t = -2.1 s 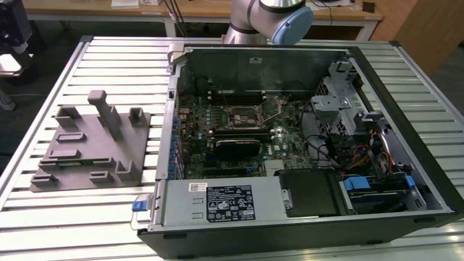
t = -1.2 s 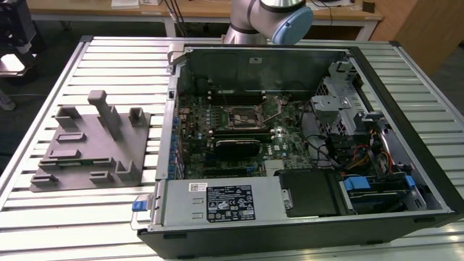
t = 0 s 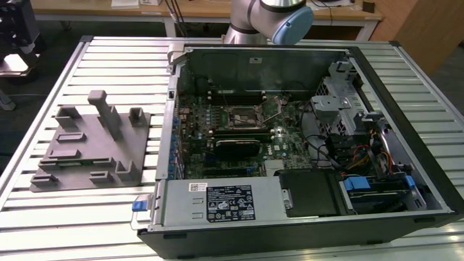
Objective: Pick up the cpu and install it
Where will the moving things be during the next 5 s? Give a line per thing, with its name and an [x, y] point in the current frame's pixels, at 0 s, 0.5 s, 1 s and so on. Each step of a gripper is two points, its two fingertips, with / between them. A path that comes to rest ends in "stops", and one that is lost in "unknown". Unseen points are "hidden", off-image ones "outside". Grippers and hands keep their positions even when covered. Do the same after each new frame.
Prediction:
silver square CPU: [14, 65] [15, 65] [16, 65] [17, 65] [18, 65] [19, 65] [21, 65] [22, 65] [23, 65] stops
gripper: [40, 73]/[12, 73] [41, 73]/[12, 73] [42, 73]/[13, 73] [44, 73]/[15, 73] [45, 73]/[16, 73] [46, 73]/[17, 73] [47, 73]/[18, 73] [48, 73]/[19, 73] stops

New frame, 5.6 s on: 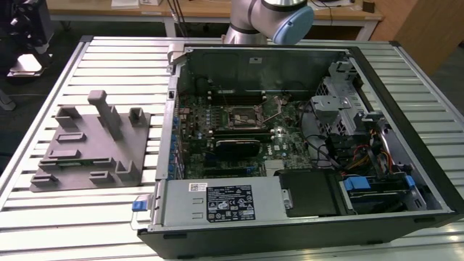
silver square CPU: [28, 65] [30, 65] [34, 65] [39, 65] [43, 65] [48, 65] [52, 65] [57, 65] [62, 65] [67, 65] [72, 65]
gripper: [53, 73]/[24, 73] [55, 73]/[27, 73] [59, 73]/[30, 73] [64, 73]/[36, 73] [68, 73]/[40, 73] [72, 73]/[44, 73] [76, 72]/[48, 73] [80, 72]/[52, 73] [85, 72]/[57, 73] [89, 72]/[61, 73] [93, 72]/[65, 73]

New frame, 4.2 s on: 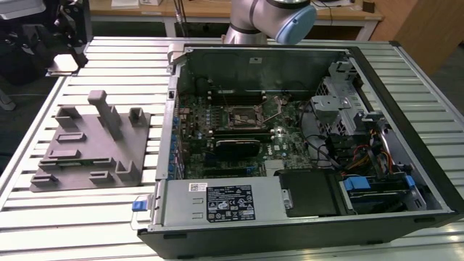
silver square CPU: [65, 65] [69, 65] [73, 65] [78, 65] [83, 65] [88, 64] [92, 64] [97, 64] [101, 64] [105, 64] [111, 64]
gripper: [86, 72]/[58, 73] [90, 72]/[63, 73] [95, 72]/[67, 73] [99, 72]/[72, 73] [104, 72]/[76, 73] [109, 72]/[81, 73] [113, 72]/[86, 73] [117, 72]/[90, 72] [122, 72]/[95, 72] [126, 72]/[99, 72] [130, 72]/[103, 72]

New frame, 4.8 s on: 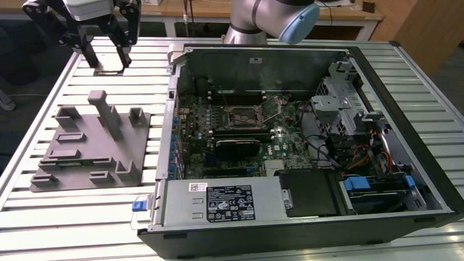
silver square CPU: [109, 64] [113, 64] [118, 64] [123, 64] [128, 64] [133, 64] [137, 64] [142, 64] [147, 64] [153, 64] [159, 64]
gripper: [129, 72]/[102, 72] [133, 72]/[106, 72] [137, 72]/[110, 72] [142, 72]/[115, 72] [147, 72]/[120, 72] [151, 72]/[125, 72] [155, 72]/[128, 72] [159, 72]/[133, 72] [164, 72]/[138, 72] [169, 72]/[143, 72] [176, 72]/[149, 72]

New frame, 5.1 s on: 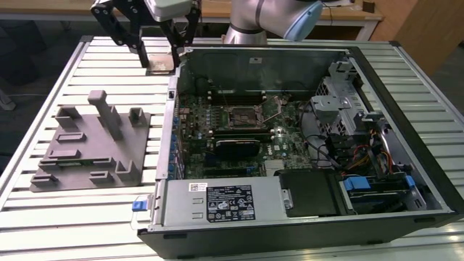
silver square CPU: [160, 64] [165, 64] [171, 63] [179, 62] [185, 61] [190, 61] [198, 60] [206, 59] [217, 58] [227, 56] [236, 55]
gripper: [177, 71]/[151, 72] [182, 71]/[155, 72] [187, 71]/[161, 71] [194, 70]/[168, 70] [200, 69]/[175, 69] [205, 68]/[180, 69] [211, 68]/[186, 68] [220, 66]/[195, 67] [229, 65]/[205, 65] [240, 64]/[216, 64] [248, 63]/[224, 63]

